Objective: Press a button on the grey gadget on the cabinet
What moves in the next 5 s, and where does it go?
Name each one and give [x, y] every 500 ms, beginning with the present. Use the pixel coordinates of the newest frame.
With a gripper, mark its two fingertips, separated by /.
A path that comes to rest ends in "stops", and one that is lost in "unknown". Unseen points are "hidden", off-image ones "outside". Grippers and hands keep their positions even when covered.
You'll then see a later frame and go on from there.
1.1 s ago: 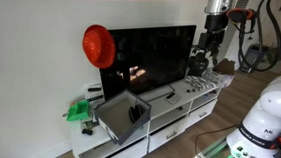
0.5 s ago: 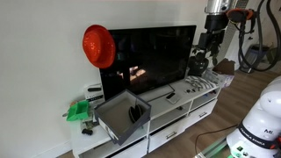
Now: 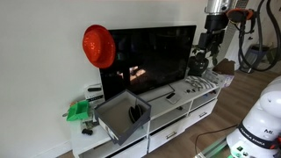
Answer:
gripper: [213, 53]/[202, 57] [203, 61]/[193, 65] [192, 72]/[183, 75] [185, 79]/[176, 81] [179, 84]/[171, 86] [179, 85]/[171, 87] [175, 87]/[167, 89] [170, 91]/[167, 92] [168, 93]/[167, 93] [168, 93]/[168, 93] [170, 96]/[169, 96]

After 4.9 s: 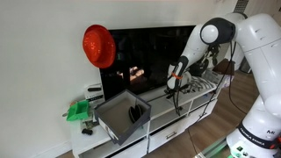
gripper: [170, 96]/[170, 96] [168, 97]/[168, 97] [167, 97]/[167, 97] [167, 97]/[167, 97] [167, 97]/[167, 97] [167, 97]/[167, 97] [167, 97]/[167, 97] [167, 97]/[167, 97] [169, 97]/[169, 97] [170, 95]/[170, 95] [179, 91]/[176, 92]

